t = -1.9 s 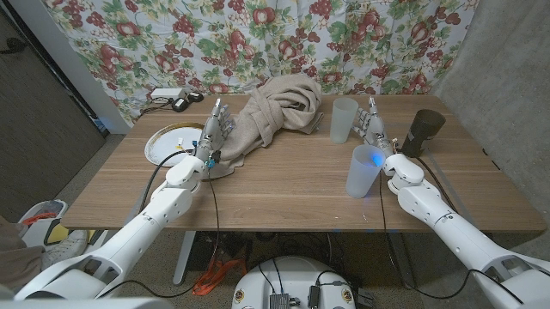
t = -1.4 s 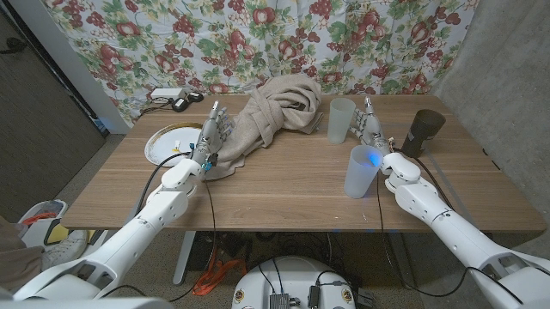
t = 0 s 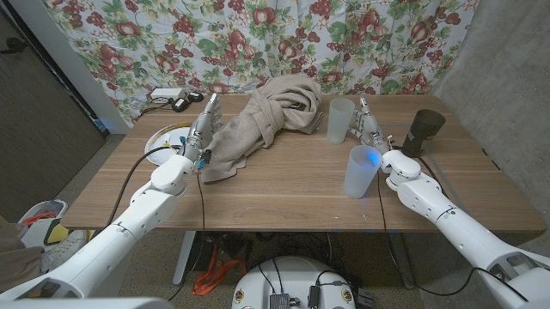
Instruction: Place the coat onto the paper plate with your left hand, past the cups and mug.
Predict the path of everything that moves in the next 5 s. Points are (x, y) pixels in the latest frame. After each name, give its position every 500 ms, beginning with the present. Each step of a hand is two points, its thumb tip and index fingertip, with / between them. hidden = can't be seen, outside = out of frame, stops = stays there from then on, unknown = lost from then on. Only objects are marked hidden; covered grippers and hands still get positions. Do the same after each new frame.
left robot hand: (215, 94)/(219, 100) (217, 94)/(216, 99) (223, 92)/(217, 95) (231, 93)/(218, 93) (233, 94)/(215, 92) (241, 94)/(218, 91) (250, 98)/(224, 91) (256, 100)/(228, 91) (259, 102)/(229, 92) (261, 106)/(232, 95) (264, 110)/(235, 96)
right robot hand: (363, 99)/(354, 111) (363, 97)/(356, 109) (367, 95)/(358, 106) (370, 95)/(362, 106) (374, 94)/(366, 105) stops

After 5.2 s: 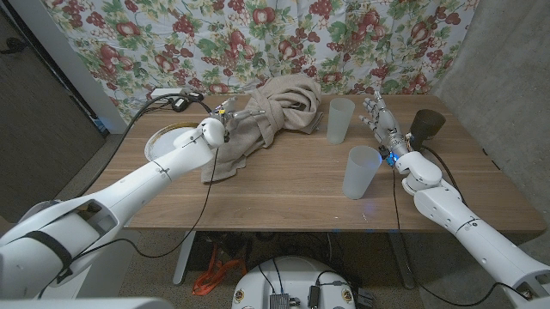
left robot hand: (265, 112)/(237, 97) (269, 112)/(242, 96) (272, 112)/(246, 97) (276, 114)/(249, 99) (277, 117)/(252, 100) (277, 118)/(255, 103) (277, 121)/(256, 104) (277, 124)/(257, 106) (276, 127)/(257, 107) stops
right robot hand: (376, 92)/(365, 100) (374, 91)/(363, 100) (375, 90)/(362, 100) (376, 89)/(362, 99) (377, 89)/(363, 98) (379, 88)/(366, 98) (383, 86)/(368, 96) (386, 85)/(371, 95) (389, 84)/(373, 94) (391, 82)/(375, 92) (393, 81)/(376, 91)

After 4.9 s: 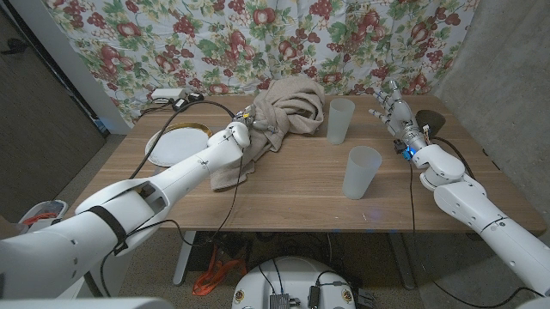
beige knotted coat: (272, 122) (272, 122) (270, 122) (266, 120) (261, 117) (257, 112) (253, 109) (247, 104) (240, 100) (228, 99) (216, 99)
left robot hand: (275, 129)/(257, 108) (274, 129)/(256, 108) (274, 129)/(253, 106) (271, 124)/(248, 100) (268, 120)/(245, 94) (265, 116)/(241, 88) (262, 112)/(237, 83) (258, 109)/(230, 78) (250, 106)/(220, 74) (240, 105)/(209, 71) (229, 105)/(196, 70)

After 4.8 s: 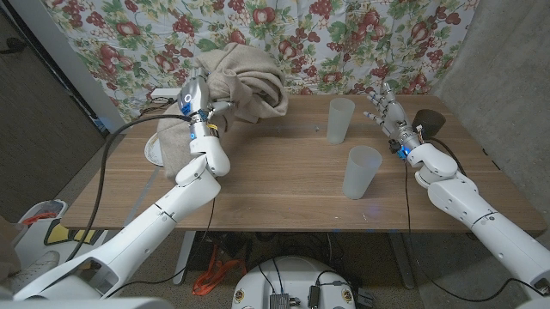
beige knotted coat: (222, 99) (208, 99) (194, 97) (183, 97) (175, 97) (168, 98) (161, 101) (155, 104) (152, 107) (151, 112) (150, 116)
left robot hand: (234, 105)/(202, 70) (222, 105)/(188, 70) (209, 104)/(174, 67) (199, 102)/(161, 65) (190, 102)/(152, 65) (184, 103)/(145, 66) (178, 105)/(139, 68) (173, 107)/(134, 70) (171, 109)/(137, 72) (170, 113)/(139, 76) (170, 118)/(140, 80)
right robot hand: (386, 83)/(370, 93) (381, 83)/(366, 93) (378, 85)/(362, 94) (377, 85)/(362, 95) (377, 84)/(362, 94) (376, 83)/(362, 94) (376, 83)/(362, 94) (376, 83)/(361, 94) (372, 82)/(359, 92) stops

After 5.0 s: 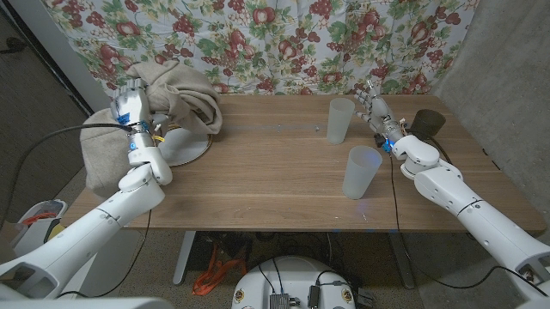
beige knotted coat: (150, 116) (151, 119) (153, 124) (157, 127) (163, 130) (166, 134) (166, 135) stops
white gold-rimmed paper plate: (178, 144) (178, 144) (177, 142) (179, 141) (184, 142) (189, 145) stops
left robot hand: (170, 118)/(140, 80) (174, 122)/(148, 83) (174, 126)/(150, 89) (179, 132)/(157, 92) (186, 139)/(166, 99) (190, 143)/(172, 107) (191, 143)/(174, 111) (192, 143)/(174, 113) (194, 144)/(176, 118) (194, 147)/(176, 122) (190, 149)/(171, 125)

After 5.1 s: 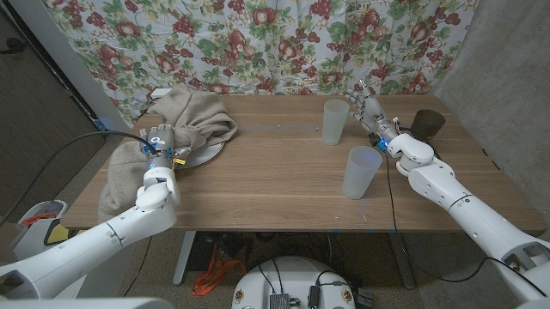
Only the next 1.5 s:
beige knotted coat: (164, 139) (177, 135) stops
white gold-rimmed paper plate: (191, 147) (202, 149) stops
left robot hand: (190, 149)/(169, 125) (183, 130)/(159, 114) (178, 120)/(152, 100) (178, 112)/(152, 91)

